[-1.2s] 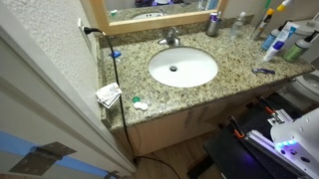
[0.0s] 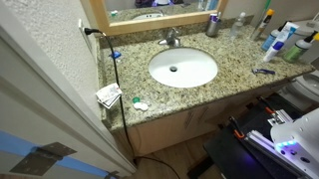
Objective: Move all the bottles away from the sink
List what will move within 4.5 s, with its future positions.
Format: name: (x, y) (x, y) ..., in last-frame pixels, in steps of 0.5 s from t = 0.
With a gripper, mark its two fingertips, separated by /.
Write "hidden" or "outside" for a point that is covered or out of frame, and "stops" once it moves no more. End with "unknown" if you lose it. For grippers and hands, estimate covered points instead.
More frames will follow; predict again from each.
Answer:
gripper: outside outside outside outside outside outside/(317, 38) (310, 42)/(309, 42) (294, 46)/(293, 46) (296, 48)/(294, 47) (298, 53)/(288, 48)

